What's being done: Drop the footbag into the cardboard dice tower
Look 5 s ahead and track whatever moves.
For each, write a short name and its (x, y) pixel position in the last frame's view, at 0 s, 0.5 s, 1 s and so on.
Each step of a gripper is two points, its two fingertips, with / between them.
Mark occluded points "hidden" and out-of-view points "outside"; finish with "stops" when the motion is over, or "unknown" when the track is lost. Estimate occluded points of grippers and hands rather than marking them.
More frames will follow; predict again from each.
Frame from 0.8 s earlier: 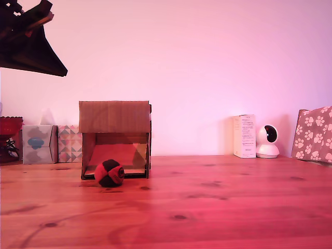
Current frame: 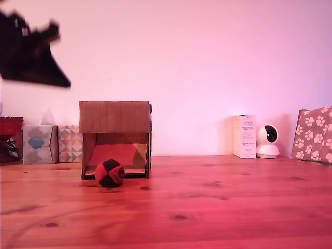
red and black footbag: (109, 173) (109, 173) (109, 173) (109, 173) (108, 166) (107, 154) (105, 142) (101, 91) (106, 55) (112, 60) (115, 89)
black robot gripper: (68, 87)/(71, 84) (79, 126)/(82, 123) (85, 146)/(99, 145) (95, 153)/(118, 152) (102, 152)/(122, 151) (101, 147)/(118, 145) (101, 142)/(113, 139) (97, 89)/(107, 87) (103, 54)/(112, 52) (109, 60)/(117, 58) (110, 84)/(122, 82)

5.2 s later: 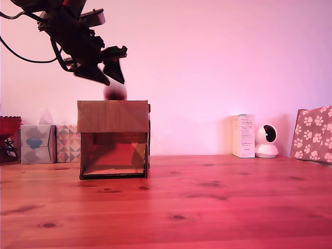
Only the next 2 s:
red and black footbag: (115, 93) (108, 176) stops
black robot gripper: (109, 85)/(124, 83) (109, 60)/(115, 57) (95, 77)/(100, 75) (80, 95)/(84, 92) (65, 113)/(68, 109)

